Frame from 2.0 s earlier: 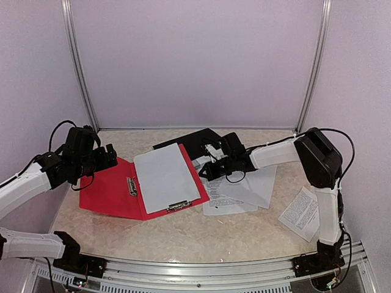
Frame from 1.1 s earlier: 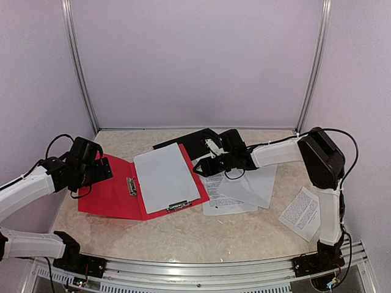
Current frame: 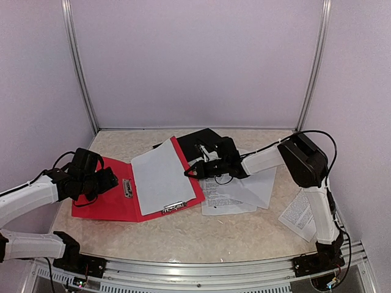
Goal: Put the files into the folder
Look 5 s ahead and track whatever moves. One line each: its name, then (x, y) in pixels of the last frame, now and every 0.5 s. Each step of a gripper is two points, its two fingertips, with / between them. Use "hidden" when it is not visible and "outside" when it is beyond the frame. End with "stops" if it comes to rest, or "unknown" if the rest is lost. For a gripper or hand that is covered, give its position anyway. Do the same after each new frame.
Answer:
red clip folder: (139, 184) (157, 190) (175, 211) (179, 208) (180, 208) (181, 208) (178, 209) (176, 212) stops
robot's left gripper: (99, 189)/(117, 178) (113, 173)/(130, 166) (156, 178)/(168, 181) (167, 190)/(178, 195) (167, 199)/(174, 202) (169, 200)/(174, 203) (165, 207)/(170, 210) (164, 210)/(169, 212) (165, 213)/(170, 216) stops
robot's right gripper: (185, 174)/(185, 174) (199, 166)/(199, 166) (221, 179)/(221, 179) (225, 174)/(225, 174) (222, 162)/(231, 155) (210, 173)/(218, 167) (187, 207)/(193, 201) (175, 225)/(183, 218) (173, 225)/(182, 218) (179, 224)/(189, 216) (182, 226)/(190, 218)

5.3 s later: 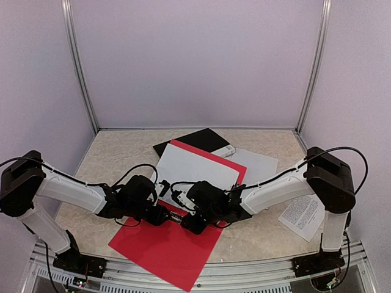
robot's left gripper: (165, 214)/(170, 216) (164, 213)/(170, 216) (157, 210)/(168, 215) (157, 198)/(166, 203) (167, 204)/(173, 209) (177, 206)/(181, 209) (178, 206)/(180, 208) (179, 207)/(179, 207) (178, 207)/(178, 207) (179, 208)/(179, 208) (176, 209)/(176, 209)
robot's right gripper: (182, 226)/(188, 219) (182, 224)/(186, 220) (182, 223)/(183, 221) (183, 222)/(185, 221) (190, 224)/(191, 222) stops

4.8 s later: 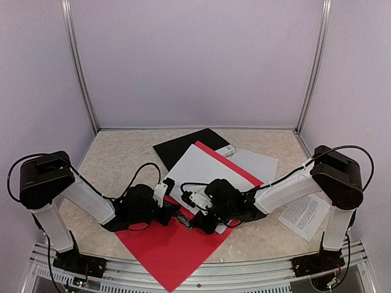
red clip folder: (186, 214) (184, 214) (182, 215) (180, 215) (179, 215) (180, 215) (180, 220) (181, 220) (182, 221) (183, 223) (184, 224)
robot's left gripper: (178, 208)/(178, 208) (175, 209)/(175, 209) (178, 208)/(178, 208) (176, 205)/(182, 208) (172, 203)/(184, 209) (182, 211)/(191, 218) (191, 221)/(198, 230) (195, 219)/(203, 231) (201, 220)/(209, 235) (205, 222)/(214, 238) (209, 225)/(217, 242)
robot's right gripper: (192, 224)/(193, 222) (191, 223)/(191, 222) (192, 223)/(194, 222) (197, 224)/(201, 218) (199, 221)/(203, 216) (204, 222)/(208, 217) (208, 220)/(212, 216) (211, 220)/(215, 216) (214, 219)/(219, 216) (217, 219)/(222, 216) (220, 217)/(225, 214)

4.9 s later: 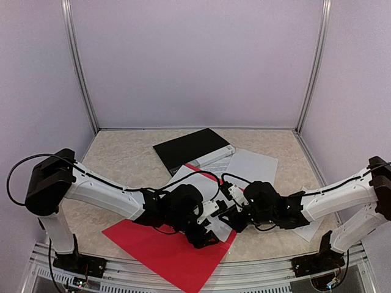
small printed sheet: (304, 214) (304, 214) (304, 214) (304, 214) (304, 214) (304, 213) (301, 212) (294, 202) (286, 190) (269, 170) (254, 166)
robot's left gripper: (209, 225)/(218, 242) (211, 204)/(223, 227) (187, 202)/(202, 224) (163, 179)/(185, 194) (163, 177)/(185, 191) (165, 175)/(188, 190) (166, 176)/(188, 191) (168, 175)/(190, 191) (166, 169)/(188, 181) (194, 151)/(212, 157) (215, 150)/(225, 149)
robot's right gripper: (219, 217)/(224, 214) (231, 207)/(238, 204) (230, 203)/(239, 199) (257, 176)/(271, 175) (292, 182)/(309, 184) (295, 193)/(309, 195) (297, 190)/(303, 192) (296, 187)/(296, 187) (274, 169)/(274, 169) (253, 138)/(253, 138) (235, 138)/(235, 138)

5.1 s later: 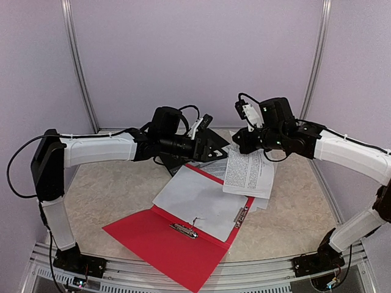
small printed sheet: (250, 166) (247, 167) (239, 168) (201, 171) (161, 213) (154, 242) (150, 244) (151, 238) (145, 227) (143, 223) (142, 223)
robot's left gripper: (217, 156)/(226, 156) (228, 164)/(233, 164) (229, 167)/(229, 167) (194, 171)/(194, 171) (155, 211)/(155, 211) (141, 247)/(141, 247) (137, 252)/(137, 252) (139, 245)/(139, 245) (135, 227)/(135, 227) stops
robot's right gripper: (233, 138)/(233, 138) (230, 139)/(230, 139) (225, 139)/(235, 136) (226, 138)/(241, 132) (215, 170)/(229, 162) (212, 201)/(226, 190) (202, 224)/(215, 209) (204, 213)/(220, 198) (220, 177)/(238, 166) (208, 184)/(221, 176) (206, 185)/(214, 179)

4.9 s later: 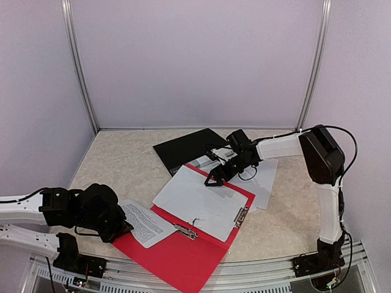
red clip folder: (183, 225) (180, 231) (177, 236) (177, 237) (176, 238) (174, 241) (172, 244) (172, 243) (179, 229) (194, 206) (200, 204)
small printed sheet: (143, 223) (141, 223) (143, 217) (142, 217) (141, 218) (138, 221) (135, 224) (134, 224) (140, 215) (155, 201) (165, 200)
blank white sheet: (250, 177) (250, 180) (250, 181) (250, 181) (251, 183) (252, 186) (252, 189) stops
large printed sheet: (224, 184) (224, 187) (225, 189) (225, 189) (226, 191) (228, 195) (230, 200) stops
robot's left gripper: (132, 227)/(132, 227) (131, 227)/(131, 227) (133, 219)/(133, 219) (135, 216)/(135, 216) (134, 216)/(134, 216) (133, 218)/(133, 218) (123, 224)/(123, 224) (122, 224)/(122, 224) (126, 213)/(126, 213) (148, 193)/(148, 193) (163, 190)/(163, 190)
robot's right gripper: (206, 184)/(214, 178) (209, 186)/(213, 184) (215, 177)/(215, 177) (209, 181)/(215, 177) (202, 188)/(208, 184) (205, 194)/(210, 193) (206, 196)/(210, 196) (204, 200)/(205, 200) (211, 181)/(211, 181) (232, 167)/(232, 167) (239, 168)/(239, 168)

